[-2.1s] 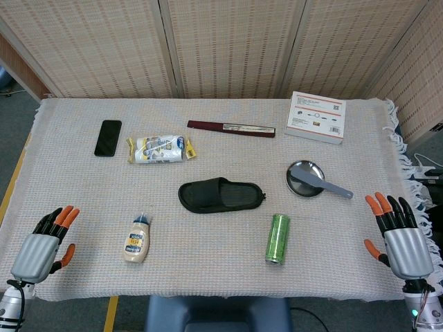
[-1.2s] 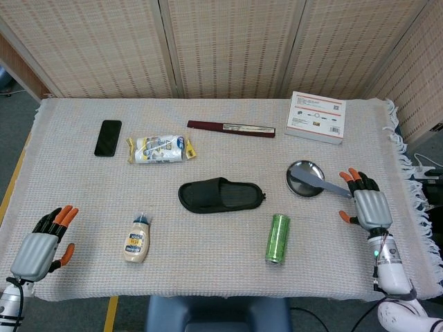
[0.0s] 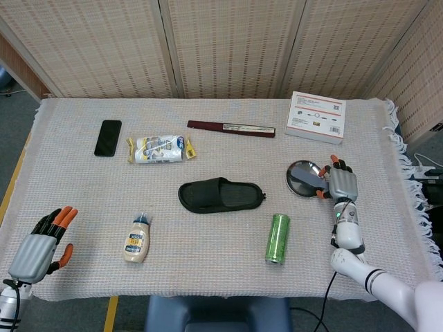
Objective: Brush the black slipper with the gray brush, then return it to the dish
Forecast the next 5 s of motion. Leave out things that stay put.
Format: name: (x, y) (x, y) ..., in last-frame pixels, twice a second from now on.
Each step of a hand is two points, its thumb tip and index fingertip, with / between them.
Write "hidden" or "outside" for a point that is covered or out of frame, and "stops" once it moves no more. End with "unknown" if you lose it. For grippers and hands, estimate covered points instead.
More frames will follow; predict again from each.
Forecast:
gray brush: (320, 183) (320, 183) (320, 183) (319, 183) (318, 182) (313, 180) (290, 189) (272, 194) (264, 190) (255, 191) (247, 193)
right robot hand: (318, 192)/(320, 175) (316, 189)/(318, 174) (311, 189)/(314, 173) (309, 189)/(311, 175) (308, 187)/(311, 173) (303, 184)/(306, 170) (283, 196)/(281, 180) (267, 202)/(261, 187) (258, 199)/(251, 186) (249, 200)/(243, 186) (238, 202)/(234, 187)

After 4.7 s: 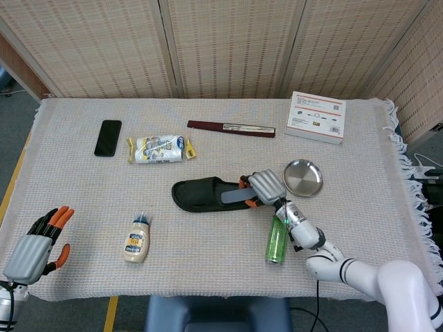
gray brush: (253, 192) (243, 194) (245, 193) (245, 192) (246, 190) (255, 186) (256, 185) (264, 184) (277, 178) (300, 173) (325, 177)
left robot hand: (67, 245)/(73, 210) (68, 245)/(73, 210) (69, 245)/(74, 210) (70, 245)/(76, 210) (71, 245)/(77, 211) (72, 246)/(78, 212) (72, 246)/(78, 211) (73, 246)/(79, 212) (74, 248)/(81, 213) (78, 249)/(85, 215) (81, 249)/(89, 216)
right robot hand: (246, 201)/(242, 187) (233, 202)/(229, 187) (237, 200)/(234, 186) (239, 200)/(236, 186) (241, 199)/(237, 185) (250, 195)/(246, 182) (250, 194)/(247, 181) (258, 193)/(255, 180) (271, 187)/(267, 174) (292, 182)/(290, 168) (316, 185)/(314, 168)

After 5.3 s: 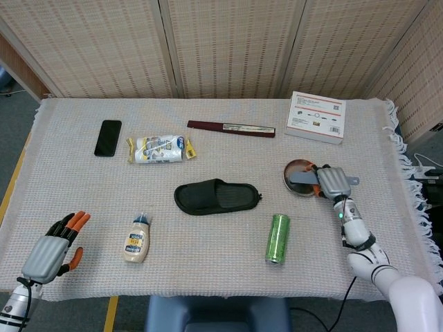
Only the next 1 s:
right robot hand: (314, 187)/(308, 168) (318, 187)/(309, 158) (330, 190)/(321, 154)

